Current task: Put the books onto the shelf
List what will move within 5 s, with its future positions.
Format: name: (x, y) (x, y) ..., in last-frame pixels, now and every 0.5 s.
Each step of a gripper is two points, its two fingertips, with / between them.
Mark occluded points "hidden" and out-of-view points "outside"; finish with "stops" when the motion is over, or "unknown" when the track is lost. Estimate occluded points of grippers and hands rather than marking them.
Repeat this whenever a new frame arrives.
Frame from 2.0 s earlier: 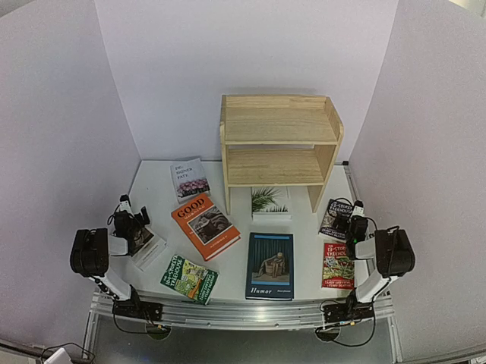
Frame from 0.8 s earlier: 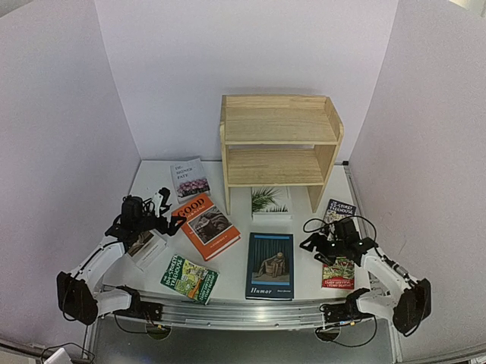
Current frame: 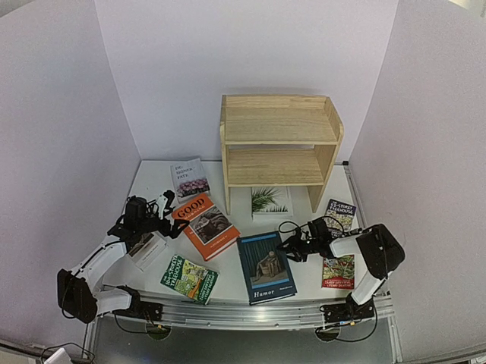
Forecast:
dark blue Humor book: (267, 268) (260, 267) (259, 250) (255, 232) (250, 229) (248, 224) (205, 207) (201, 206) (202, 208) (206, 206) (247, 165)
left gripper: (190, 221)/(186, 224) (191, 223)/(187, 225) (209, 217)/(205, 219) (222, 223)/(218, 224) (225, 222)/(221, 223) (225, 216)/(220, 218) (183, 202)/(179, 205) (177, 201)/(173, 204) (168, 185)/(163, 193) (158, 167)/(151, 180) (150, 167)/(145, 178)
right gripper: (276, 247)/(285, 255) (272, 247)/(278, 251) (272, 232)/(276, 235) (264, 218)/(269, 221) (260, 216)/(264, 219) (262, 208)/(269, 215) (221, 222)/(215, 229) (198, 214)/(196, 221) (198, 211)/(195, 218) (204, 207)/(199, 213) (249, 167)/(242, 172)

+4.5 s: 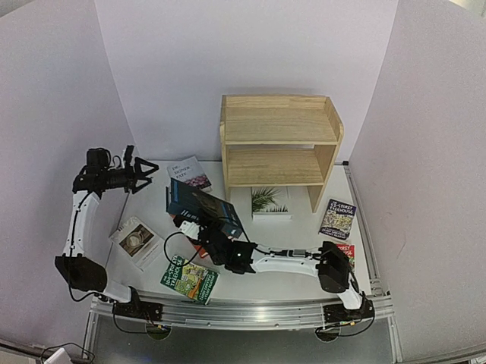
dark blue Humor book: (204, 209) (245, 168) (286, 127) (324, 88) (326, 88) (329, 88) stops
left gripper: (159, 167)/(152, 180) (151, 167)/(145, 178) (143, 168)/(138, 175) (136, 168)/(132, 173) (136, 169)/(133, 174) (137, 170)/(133, 174) (137, 171)/(134, 175) (150, 187)/(147, 190) (169, 200)/(165, 201) (182, 207)/(178, 208) (186, 213)/(182, 213)
right gripper: (201, 209)/(196, 216) (246, 170)/(239, 175) (290, 131)/(281, 134) (332, 94)/(321, 96) (335, 96)/(322, 98) (337, 98)/(323, 100) (340, 100)/(324, 101) (343, 115)/(331, 117) (328, 147)/(325, 154) (312, 176)/(315, 185) (283, 202)/(288, 211)

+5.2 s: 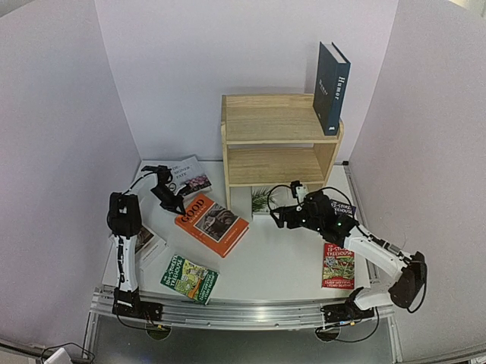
orange GOOD book: (212, 225) (212, 228) (212, 229) (213, 230) (214, 227) (211, 207) (242, 118) (309, 92) (318, 91) stops
left gripper: (186, 215)/(182, 215) (184, 218)/(180, 219) (183, 221)/(179, 222) (182, 213)/(175, 215) (177, 190)/(164, 194) (153, 177)/(150, 180) (153, 191)/(150, 194) (156, 200)/(153, 203) stops
right gripper: (270, 212)/(276, 220) (233, 225)/(233, 232) (205, 232)/(203, 239) (203, 229)/(201, 237) (207, 223)/(203, 231) (211, 197)/(203, 205) (258, 114)/(245, 118) (317, 89)/(304, 88) (325, 91)/(314, 90) (327, 93)/(314, 93) (328, 95)/(313, 95)

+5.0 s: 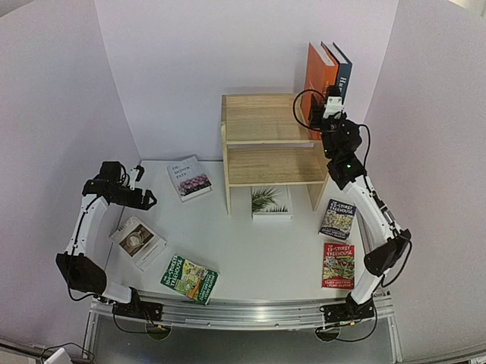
right gripper: (328, 95)/(313, 95) (330, 104)/(319, 106) (331, 110)/(322, 112) (328, 110)/(322, 111) (326, 109)/(321, 111) (320, 128)/(317, 131) (313, 151)/(312, 155) (307, 172)/(307, 178) (296, 199)/(297, 203) (289, 213)/(291, 217) (289, 210)/(291, 214)

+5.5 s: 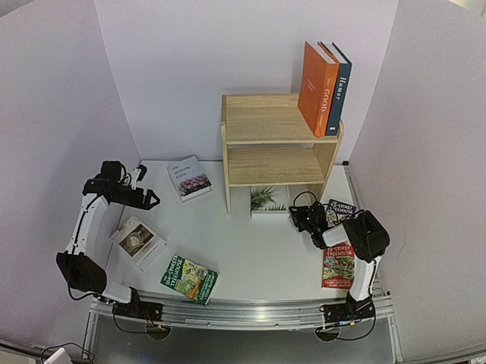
white palm leaf book: (270, 195) (267, 194) (264, 209) (259, 241) (265, 253) (265, 254) (265, 254) (259, 253) (257, 255) (254, 257) (253, 257)
left gripper: (160, 201)/(157, 204) (160, 201)/(157, 204) (160, 201)/(157, 204) (179, 216)/(176, 218) (209, 241)/(206, 242) (233, 235)/(229, 236) (245, 238)/(242, 238) (244, 241)/(241, 242) (242, 242)/(238, 241) (239, 243)/(235, 241) (237, 242)/(232, 239)
right gripper: (289, 207)/(291, 211) (287, 208)/(289, 212) (287, 222)/(289, 225) (283, 261)/(286, 263) (288, 276)/(292, 277) (282, 274)/(286, 274) (278, 248)/(282, 248) (273, 242)/(279, 245) (268, 241)/(275, 244) (264, 240)/(270, 243) (261, 237)/(267, 241)

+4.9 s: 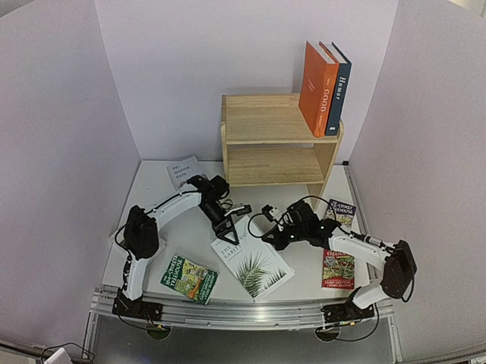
white palm leaf book: (253, 258) (253, 253) (253, 248) (255, 242) (259, 235) (258, 230) (253, 237) (240, 244) (237, 206) (268, 119) (289, 86)
left gripper: (238, 243)/(232, 240) (236, 238)/(231, 236) (234, 232)/(230, 231) (235, 227)/(232, 227) (237, 222)/(234, 223) (237, 218)/(233, 219) (232, 215)/(224, 217) (215, 200)/(205, 201) (184, 172)/(179, 175) (161, 165)/(157, 168) (156, 166)/(153, 169)
right gripper: (261, 239)/(267, 242) (262, 232)/(268, 240) (262, 226)/(269, 238) (253, 230)/(257, 240) (241, 236)/(241, 244) (245, 233)/(243, 240) (247, 234)/(242, 240) (239, 235)/(232, 241) (238, 200)/(229, 206) (273, 121)/(262, 124) (292, 90)/(280, 93)

